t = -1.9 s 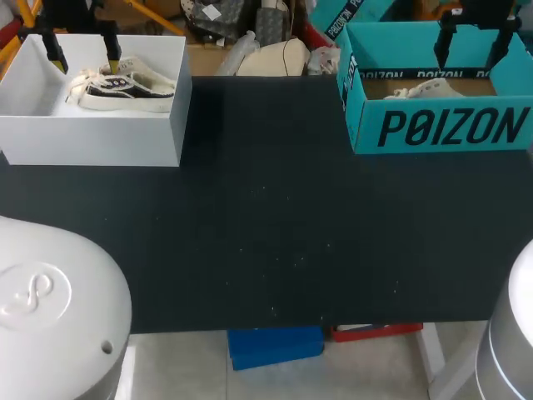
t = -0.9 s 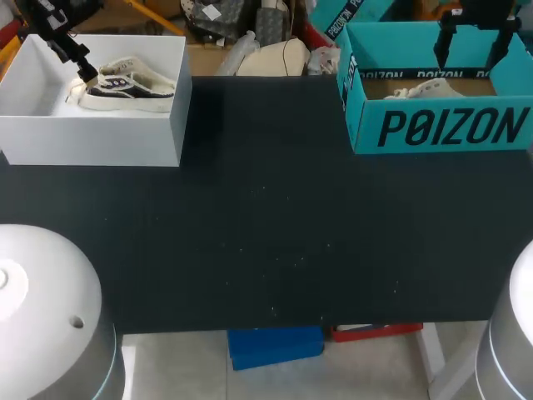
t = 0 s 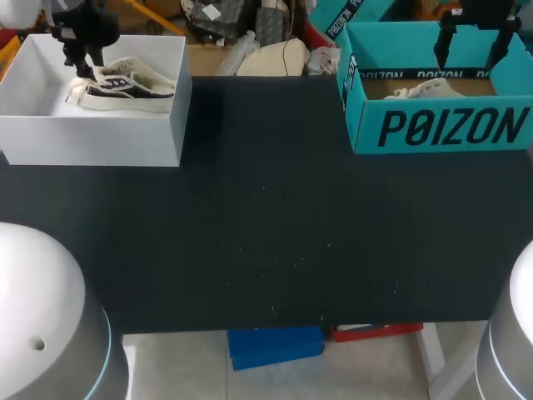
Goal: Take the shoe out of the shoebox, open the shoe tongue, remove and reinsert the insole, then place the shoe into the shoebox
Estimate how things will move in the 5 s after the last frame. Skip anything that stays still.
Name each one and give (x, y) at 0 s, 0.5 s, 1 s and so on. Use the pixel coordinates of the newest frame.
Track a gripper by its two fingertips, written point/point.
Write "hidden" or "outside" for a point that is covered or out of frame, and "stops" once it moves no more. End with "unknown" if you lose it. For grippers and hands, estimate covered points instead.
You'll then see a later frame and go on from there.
black and white canvas shoe: (123, 87) (123, 87) (123, 87) (125, 82) (135, 52) (171, 34) (217, 77) (243, 147) (254, 191) (261, 210) (262, 213)
white shoebox: (93, 101) (93, 101) (93, 101) (93, 101) (102, 100) stops
robot's left gripper: (99, 67)/(93, 81) (121, 70)/(116, 82) (129, 91)/(125, 99) (127, 97)/(127, 97) (135, 60)/(135, 61) (170, 37)/(170, 37) (226, 86)/(226, 88) (253, 163)/(253, 164) (262, 208)/(262, 209) (268, 225)/(268, 229) (279, 209)/(276, 243)

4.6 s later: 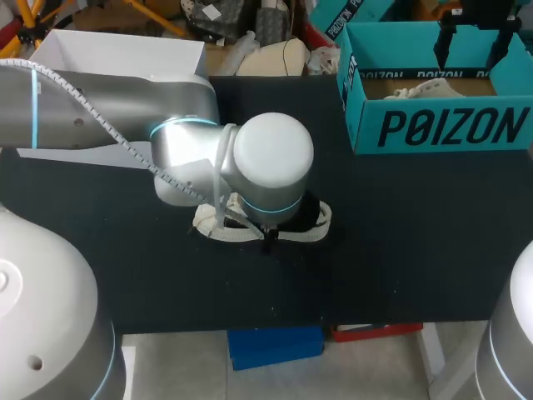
robot's left gripper: (270, 225)/(269, 235) (280, 203)/(275, 242) (278, 159)/(277, 199) (230, 142)/(221, 181) (198, 142)/(187, 181) stops
robot's right gripper: (442, 69)/(484, 68) (442, 69)/(484, 68) (442, 69)/(484, 68) (442, 69)/(484, 68) (442, 69)/(484, 68) (391, 71)/(430, 63) (373, 89)/(402, 68) (375, 90)/(405, 70) (355, 106)/(380, 84) (327, 160)/(336, 129) (324, 179)/(333, 146)

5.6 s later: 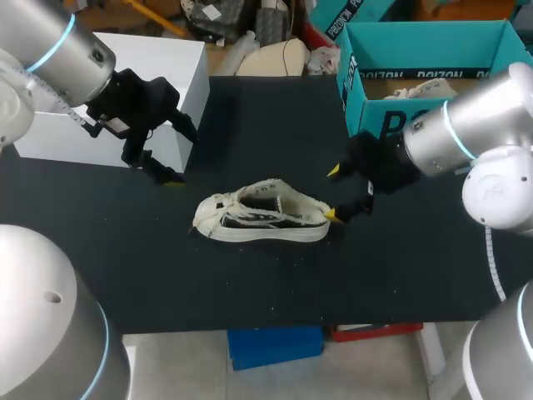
robot's left gripper: (197, 142)/(185, 182) (197, 142)/(185, 182) (197, 142)/(185, 182) (197, 142)/(185, 182) (197, 142)/(185, 182) (201, 142)/(195, 180) (231, 160)/(236, 193) (234, 155)/(245, 185) (230, 154)/(260, 180) (235, 156)/(275, 172) (244, 176)/(284, 192)
robot's right gripper: (324, 216)/(328, 183) (317, 228)/(320, 195) (313, 234)/(317, 202) (306, 238)/(308, 206) (300, 237)/(302, 209) stops

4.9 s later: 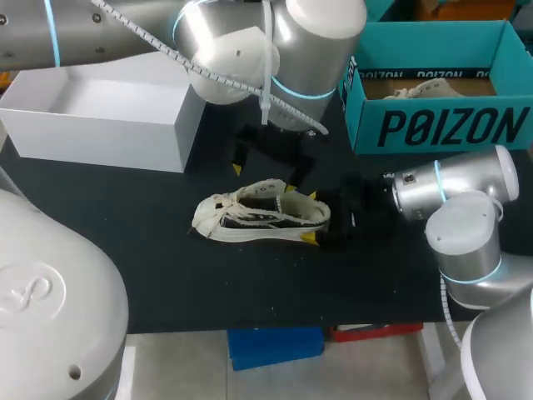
robot's left gripper: (243, 172)/(284, 188) (254, 191)/(292, 208) (250, 197)/(276, 212) (250, 207)/(259, 212) (263, 200)/(264, 200) (236, 193)/(237, 193) (202, 189)/(218, 196) (174, 191)/(212, 204) (175, 196)/(212, 209) (211, 175)/(232, 185) (239, 176)/(239, 176)

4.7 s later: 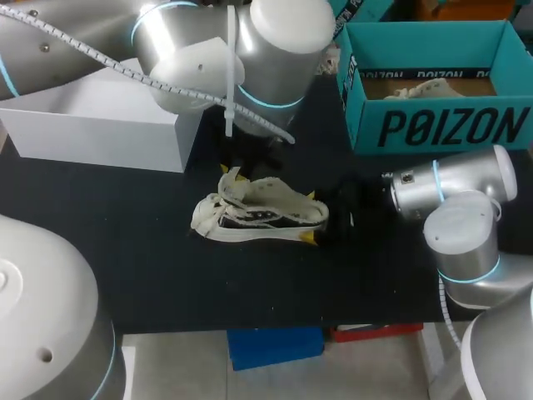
robot's left gripper: (231, 173)/(240, 178) (240, 177)/(240, 177) (249, 174)/(249, 174) (257, 185)/(257, 185) (267, 196)/(267, 196) (272, 218)/(272, 218) (268, 230)/(268, 230) (271, 233)/(271, 233) (274, 235)/(274, 235) (273, 230)/(273, 235) (266, 223)/(266, 233)

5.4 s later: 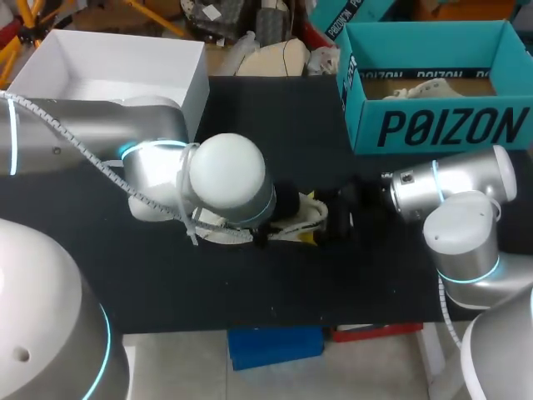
blue insole: hidden hidden hidden (266, 211) (266, 210) (267, 213) (268, 213) (272, 210) (276, 205) (296, 179) (298, 152)
robot's left gripper: (261, 213)/(265, 229) (262, 221)/(264, 228) (267, 220)/(268, 223) (272, 205)/(272, 206) (272, 209)/(273, 210) (274, 208)/(275, 223) (282, 209)/(284, 222) (302, 218)/(302, 221) (300, 209)/(300, 212) (319, 176)/(319, 179) (320, 127)/(321, 128)

